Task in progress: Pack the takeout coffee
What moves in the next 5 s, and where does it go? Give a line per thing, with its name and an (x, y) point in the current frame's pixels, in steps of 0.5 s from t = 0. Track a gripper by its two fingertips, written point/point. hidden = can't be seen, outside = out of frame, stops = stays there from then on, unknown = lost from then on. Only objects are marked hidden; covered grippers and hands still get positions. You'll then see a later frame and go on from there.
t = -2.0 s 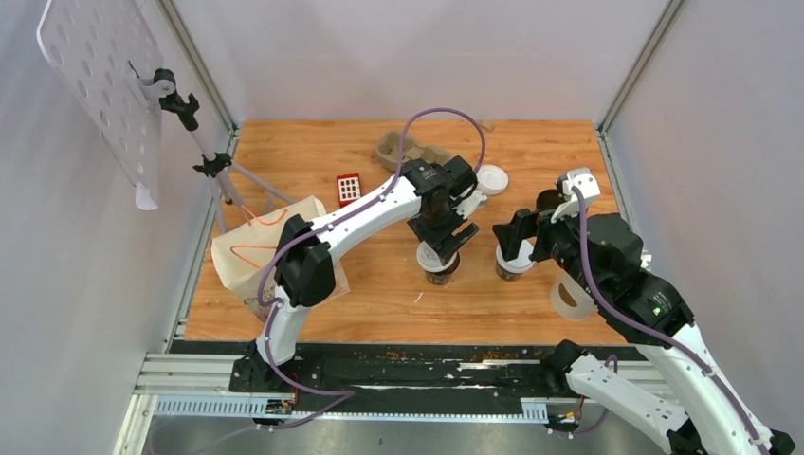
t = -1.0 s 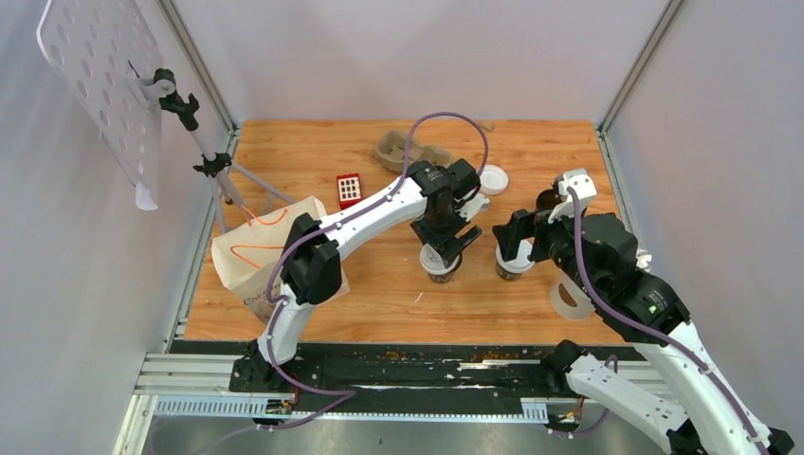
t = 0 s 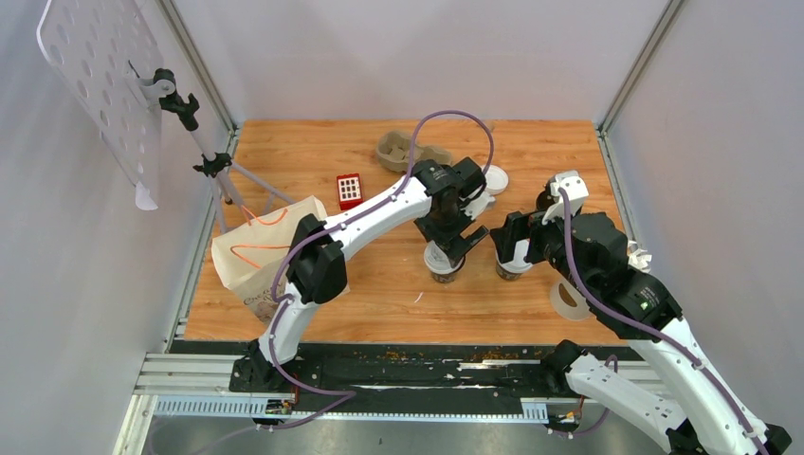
robot's left gripper: (432, 242)/(456, 266) (434, 227)/(459, 251) (392, 208)/(424, 227) (393, 229)/(417, 244) (402, 238)/(425, 249) (410, 249)/(429, 258) (411, 247)/(428, 253) (415, 252)/(432, 259) (426, 252)/(438, 258) stops
robot's right gripper: (492, 230)/(532, 220) (485, 238)/(523, 228) (462, 244)/(497, 237) (454, 244)/(487, 237) (449, 244)/(482, 238) (446, 250)/(473, 245) (449, 253)/(468, 248) (452, 254)/(469, 250) (456, 255)/(470, 252) stops

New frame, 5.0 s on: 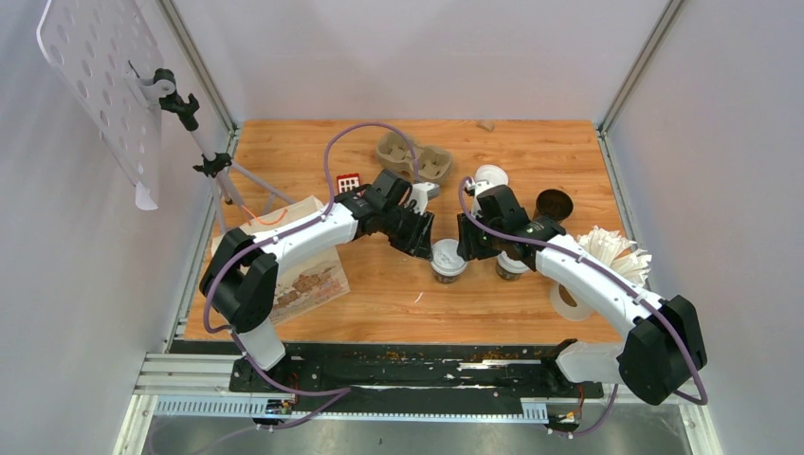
robot's left gripper: (423, 253)/(433, 258) (421, 251)/(432, 257) (414, 252)/(428, 258) (417, 243)/(433, 251) (415, 257)/(432, 263) (421, 265)/(433, 267) (423, 266)/(433, 267) (419, 265)/(436, 267) (415, 247)/(436, 253) (410, 236)/(430, 248) (417, 248)/(433, 259)
robot's right gripper: (459, 251)/(469, 249) (455, 248)/(463, 247) (452, 249)/(460, 247) (444, 255)/(451, 252) (445, 256)/(452, 254) (446, 257)/(452, 255) (446, 256)/(453, 254) (439, 250)/(454, 245) (447, 247)/(466, 245) (449, 253)/(471, 261) (447, 266)/(464, 274)

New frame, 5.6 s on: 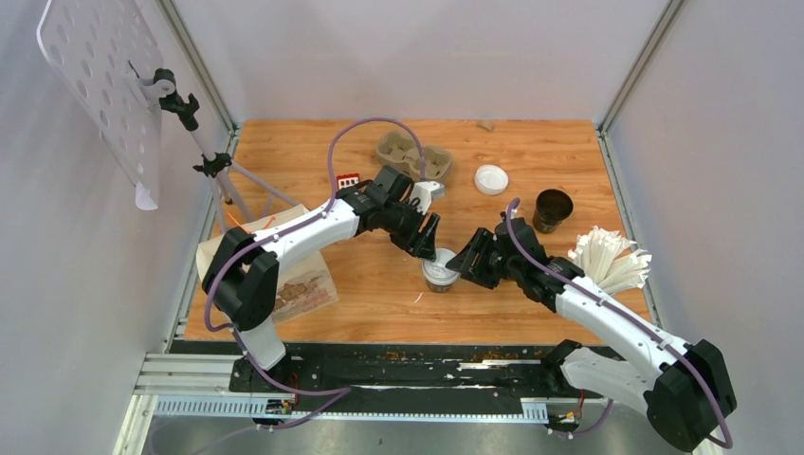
white cup lid: (441, 266) (441, 266) (437, 265) (429, 262) stops
robot's left gripper: (422, 249)/(436, 259) (423, 252)/(436, 261) (421, 254)/(433, 262) (410, 258)/(425, 265) stops
robot's right gripper: (447, 266)/(459, 273) (448, 272)/(458, 279) (444, 270)/(452, 274) (436, 259)/(447, 260) (438, 253)/(456, 251) (438, 262)/(454, 264) (433, 270)/(446, 272) (433, 263)/(447, 265) (433, 265)/(441, 267) stops

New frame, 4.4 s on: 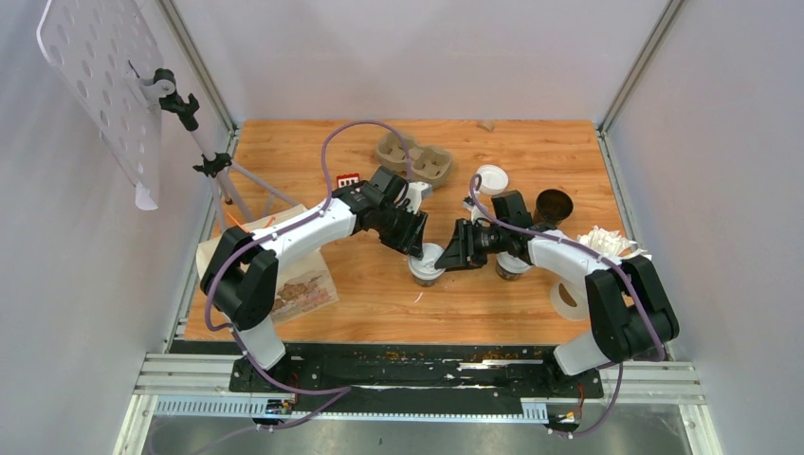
robot's left gripper: (408, 250)/(421, 256) (409, 251)/(421, 257) (409, 251)/(421, 256) (408, 253)/(423, 258) (407, 247)/(426, 252) (406, 241)/(417, 244) (409, 245)/(416, 247) (406, 235)/(416, 239) (390, 166)/(419, 182) (360, 195)/(389, 215) (345, 205)/(376, 225)
robot's right gripper: (436, 266)/(443, 267) (437, 268)/(442, 269) (437, 264)/(443, 266) (442, 252)/(452, 253) (439, 253)/(445, 253) (426, 248)/(430, 248) (428, 251)/(432, 251) (427, 247)/(433, 247) (423, 237)/(449, 232) (412, 250)/(445, 236) (408, 255)/(440, 239)

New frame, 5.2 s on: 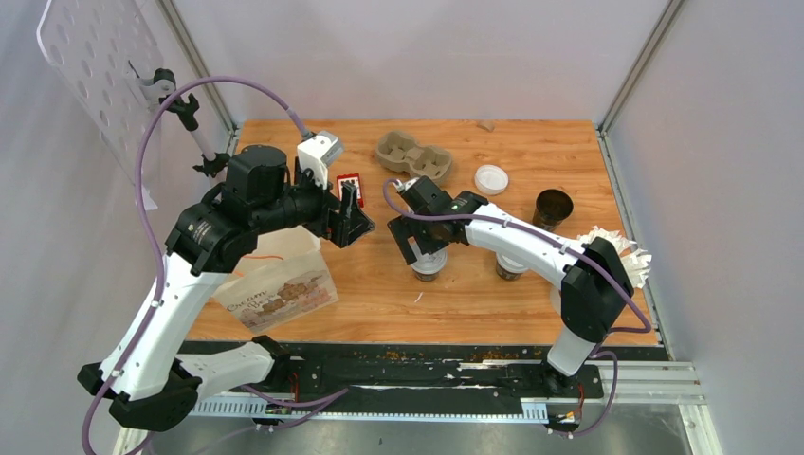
dark printed coffee cup: (427, 264) (427, 264) (428, 264) (430, 265) (460, 278) (479, 294) (482, 307) (482, 308) (482, 308) (468, 315) (454, 322)
white cup lid: (428, 255) (429, 255) (429, 256) (431, 258) (452, 274) (468, 286) (474, 291) (474, 293) (474, 293) (461, 299) (447, 305)
robot's left gripper: (342, 205)/(373, 225) (336, 203)/(369, 222) (331, 205)/(365, 225) (331, 205)/(364, 225) (331, 207)/(364, 227) (338, 208)/(370, 228) (338, 213)/(370, 232) (339, 221)/(370, 240) stops
robot's right gripper: (408, 258)/(439, 241) (411, 256)/(438, 241) (411, 256)/(438, 242) (414, 258)/(439, 245) (435, 263)/(461, 252) (471, 281)/(496, 278) (462, 271)/(492, 271) (468, 282)/(493, 293) (470, 284)/(488, 294) (476, 286)/(482, 290) (439, 268)/(471, 269)

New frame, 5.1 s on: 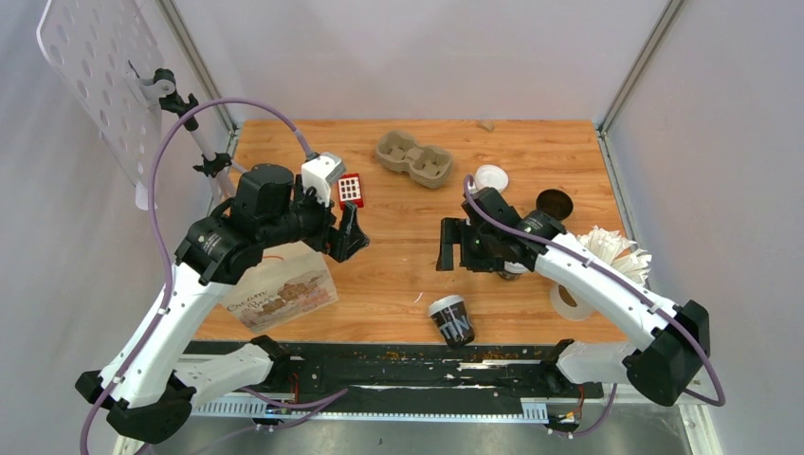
dark printed coffee cup: (452, 323) (437, 332) (428, 333) (423, 312) (420, 284) (424, 271) (424, 271) (425, 271) (425, 270) (426, 269) (435, 268)
white cup lid: (446, 305) (428, 319) hidden hidden (412, 269) (415, 256) (417, 256) (417, 256) (418, 256) (418, 256) (427, 255)
robot's left gripper: (337, 221)/(368, 240) (335, 218)/(367, 236) (331, 227)/(364, 240) (334, 228)/(367, 239) (373, 235)/(399, 249) (396, 235)/(418, 258) (401, 232)/(423, 258) (406, 236)/(426, 261) (410, 240)/(427, 264) (411, 241)/(429, 263) (434, 241)/(455, 266)
robot's right gripper: (438, 269)/(470, 269) (424, 324)/(454, 308) (419, 345)/(444, 324) (418, 326)/(437, 309) (408, 287)/(427, 264) (412, 280)/(431, 255) (414, 280)/(433, 256) (415, 280)/(434, 256) (416, 280)/(435, 256) (420, 288)/(445, 258) (457, 267)/(490, 237)

